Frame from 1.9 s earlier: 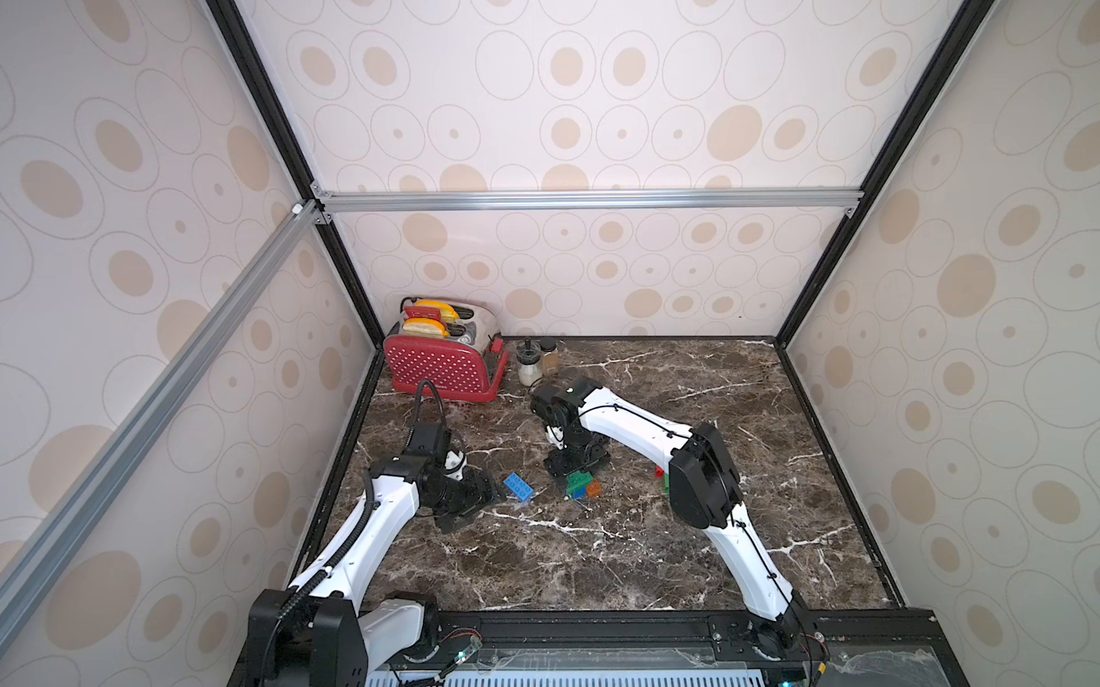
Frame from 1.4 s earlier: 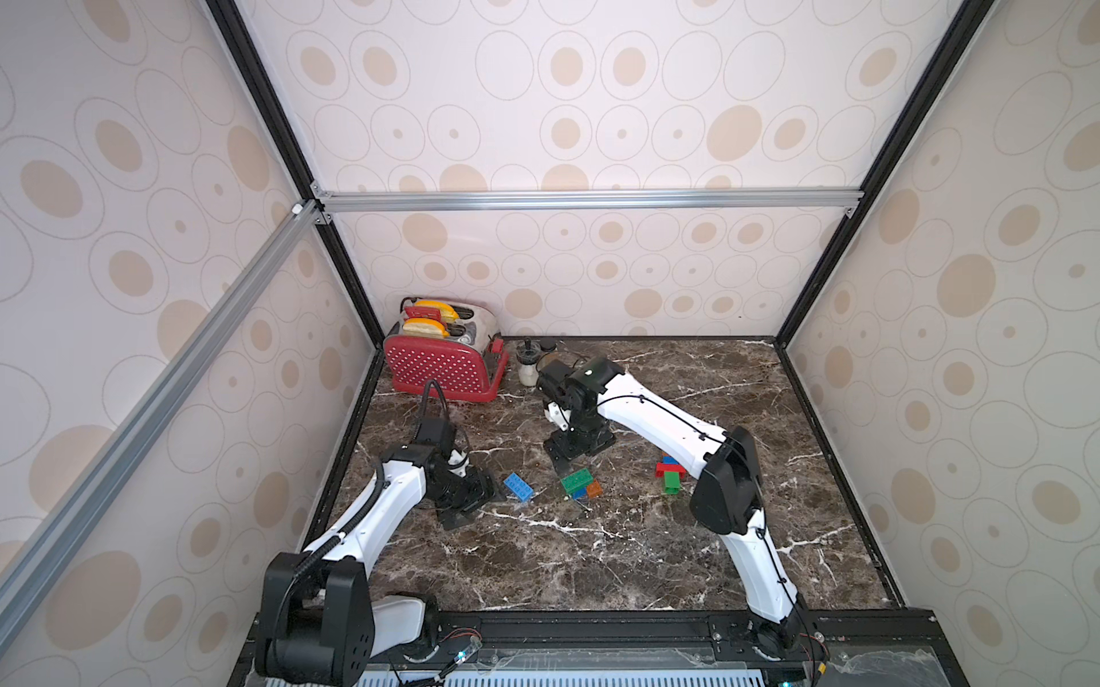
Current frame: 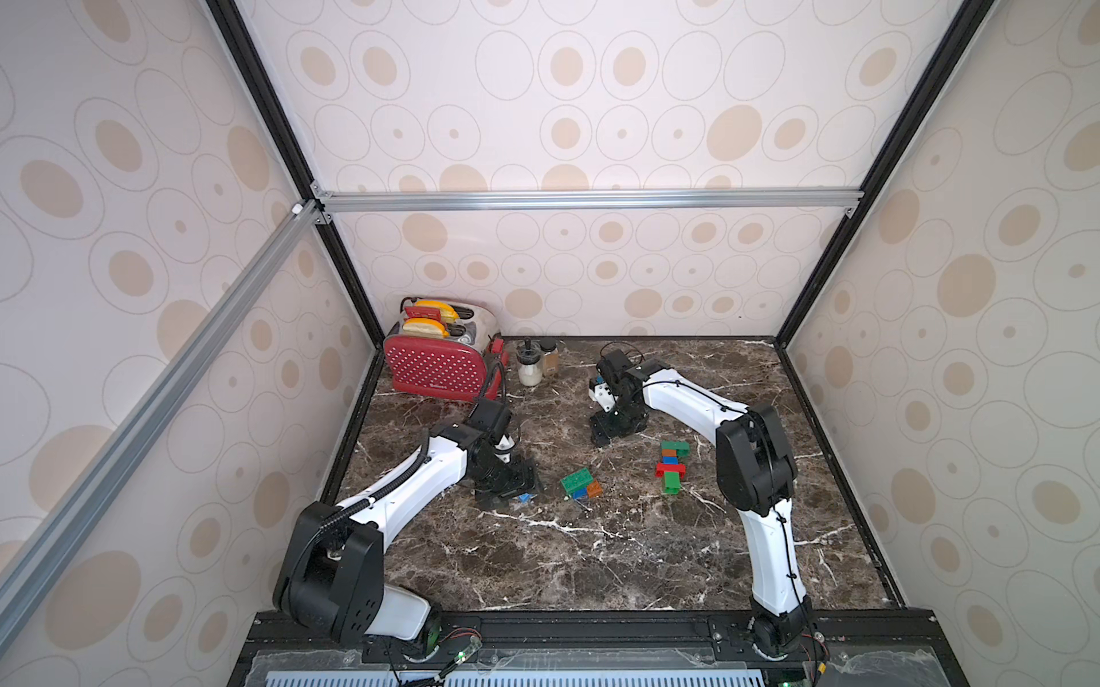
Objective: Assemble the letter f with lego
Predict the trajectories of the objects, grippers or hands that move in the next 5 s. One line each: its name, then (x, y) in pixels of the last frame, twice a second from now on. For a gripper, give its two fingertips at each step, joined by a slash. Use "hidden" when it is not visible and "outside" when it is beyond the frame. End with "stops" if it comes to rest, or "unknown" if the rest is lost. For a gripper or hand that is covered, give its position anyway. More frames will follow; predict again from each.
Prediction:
small black lego brick: (602, 445) (602, 445) (602, 445) (602, 445) (602, 445) (602, 445) (602, 445) (602, 445) (602, 445) (595, 447) (576, 472)
robot's right gripper: (595, 442)/(620, 435) (591, 446)/(613, 439) (590, 442)/(610, 435) (591, 443)/(604, 437) (600, 442)/(612, 437) (598, 448)/(614, 441) (596, 448)/(614, 442) (593, 447)/(608, 443) (597, 447)/(608, 444) (589, 447)/(601, 443) (570, 474)/(582, 469)

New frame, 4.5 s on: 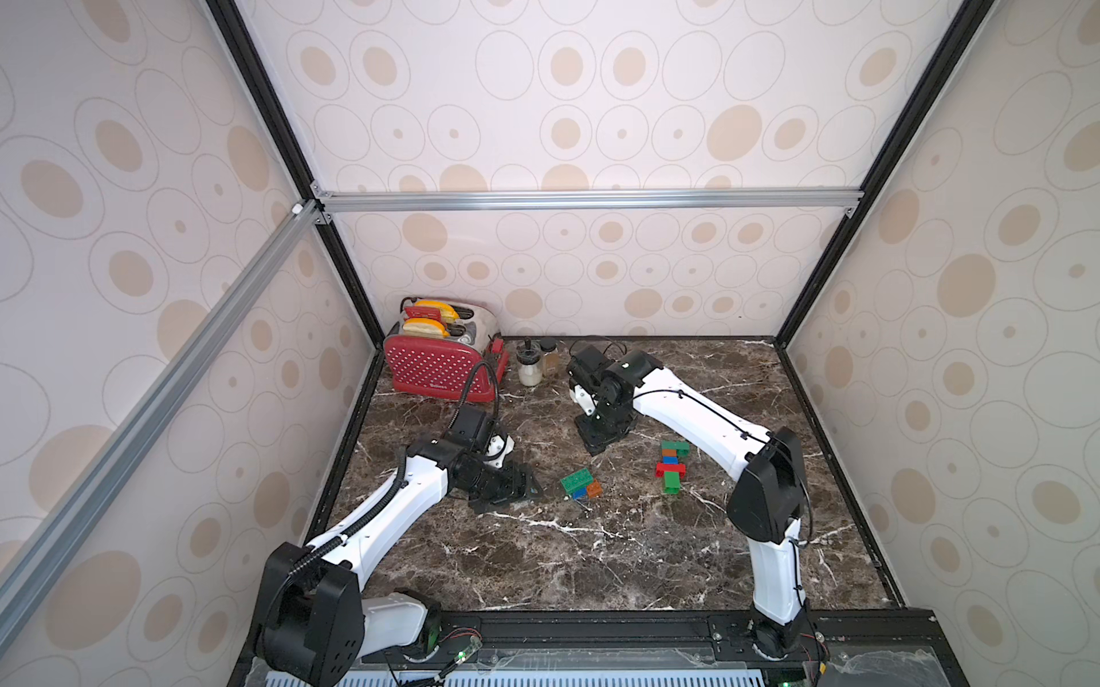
small black lego brick: (595, 447) (576, 472) stops
robot's right gripper: (589, 447)/(601, 443) (570, 474)/(582, 469) stops

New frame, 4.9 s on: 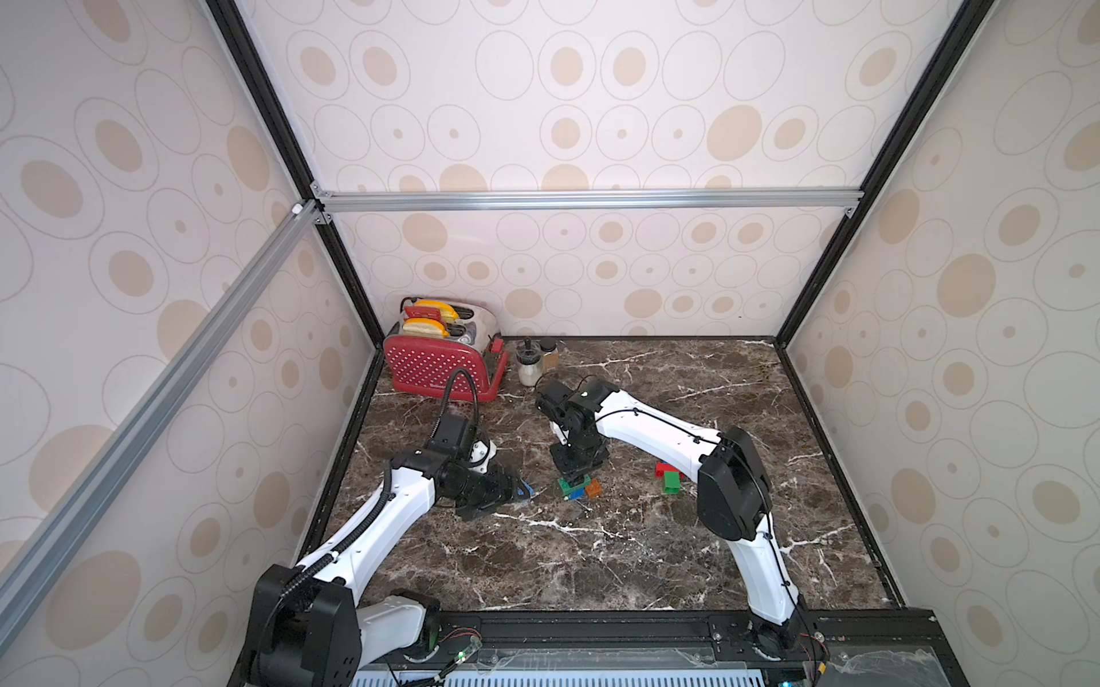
robot's right gripper: (567, 479)/(580, 475) (557, 479)/(570, 475) (553, 481)/(569, 477) (551, 475)/(571, 468) (601, 479)/(622, 472) (587, 491)/(607, 484) (589, 492)/(609, 485) (588, 493)/(606, 487) (590, 488)/(607, 482) stops

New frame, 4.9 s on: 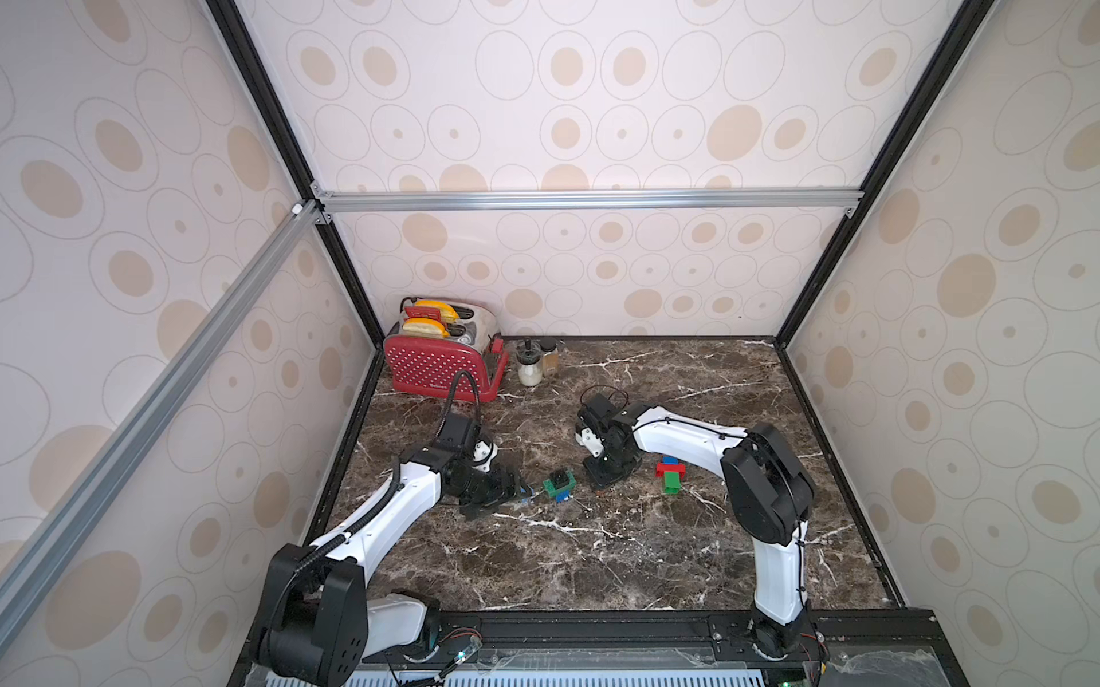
robot's left gripper: (501, 508)/(529, 492) (527, 497)/(544, 485) (534, 492)/(547, 482) (537, 493)/(548, 484) (537, 493)/(549, 484) (538, 493)/(549, 484) (537, 494)/(549, 485) (537, 495)/(549, 485) (539, 495)/(551, 486) (536, 495)/(550, 485) (513, 485)/(536, 472)
robot's right gripper: (594, 486)/(605, 482) (588, 460)/(600, 456) (565, 470)/(578, 464) (557, 477)/(570, 471) stops

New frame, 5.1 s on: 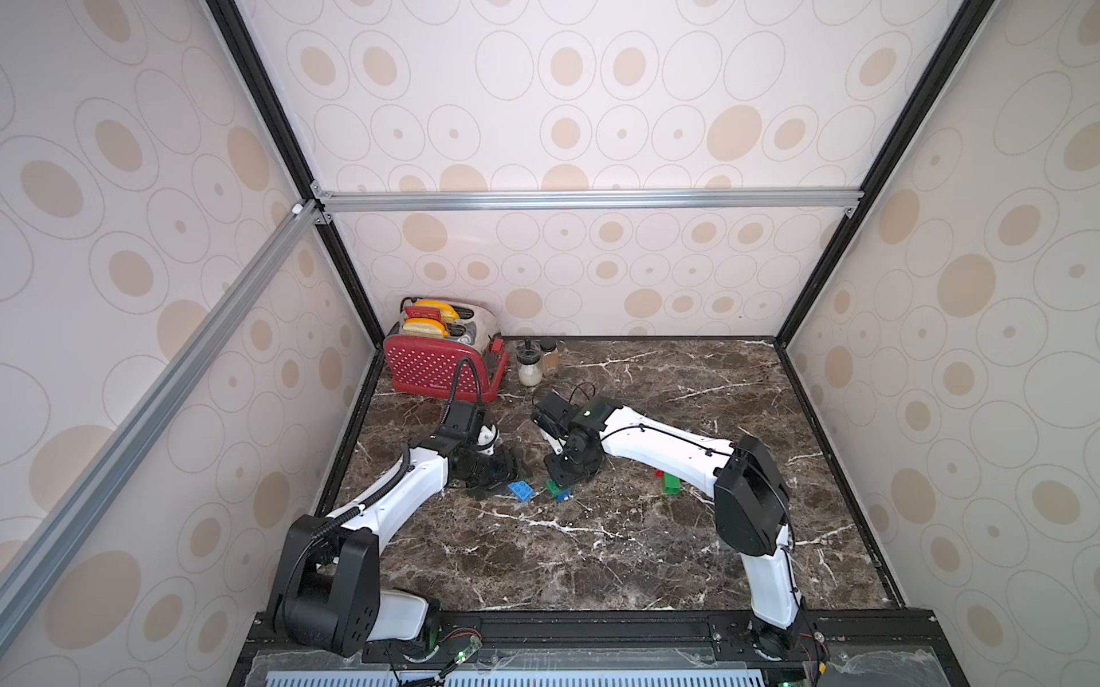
long light blue lego brick: (519, 489) (519, 489) (519, 489) (523, 483) (528, 477) (529, 476) (536, 475) (546, 473) (555, 472) (565, 471) (569, 471)
robot's left gripper: (509, 488)/(532, 475) (503, 494)/(527, 480) (503, 498)/(528, 484) (513, 487)/(537, 471) (547, 455)/(569, 441) (511, 476)/(539, 454) (520, 478)/(545, 454) (555, 461)/(578, 438) (538, 454)/(559, 429) (521, 473)/(546, 451) (520, 472)/(552, 473)
robot's right gripper: (558, 483)/(573, 477) (561, 489)/(580, 481) (556, 483)/(578, 473) (574, 450)/(602, 440) (613, 433)/(642, 429) (599, 438)/(629, 433) (602, 441)/(633, 438) (612, 441)/(642, 441) (604, 457)/(633, 457) (588, 475)/(615, 472) (592, 475)/(619, 471)

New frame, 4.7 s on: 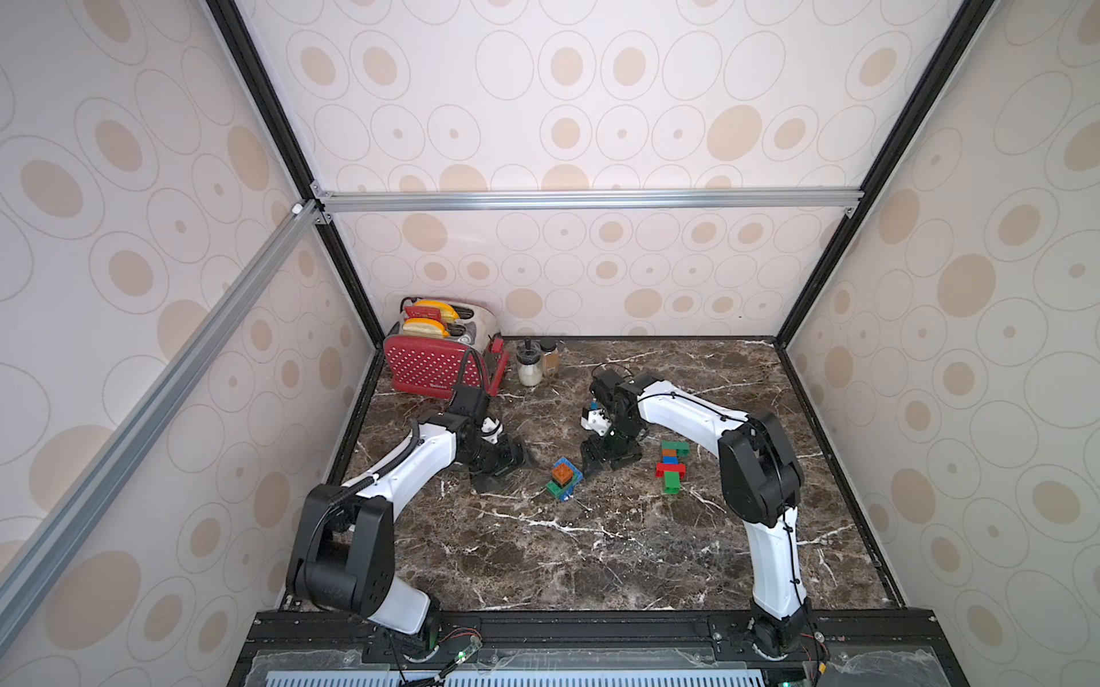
robot's left gripper: (510, 484)/(537, 466) (525, 457)/(554, 464) (554, 469)/(575, 488) (554, 468)/(573, 485) (554, 467)/(571, 483) (554, 469)/(570, 482) (555, 472)/(566, 482) (544, 476)/(554, 486) (536, 483)/(547, 494) (518, 461)/(545, 482) (478, 454)/(520, 465)
robot's right gripper: (586, 474)/(613, 470) (605, 474)/(633, 471) (608, 471)/(636, 469) (610, 474)/(638, 472) (609, 474)/(637, 473) (609, 474)/(636, 473) (609, 475)/(636, 474) (607, 474)/(634, 474) (607, 474)/(633, 474) (589, 471)/(614, 468) (571, 485)/(597, 478)

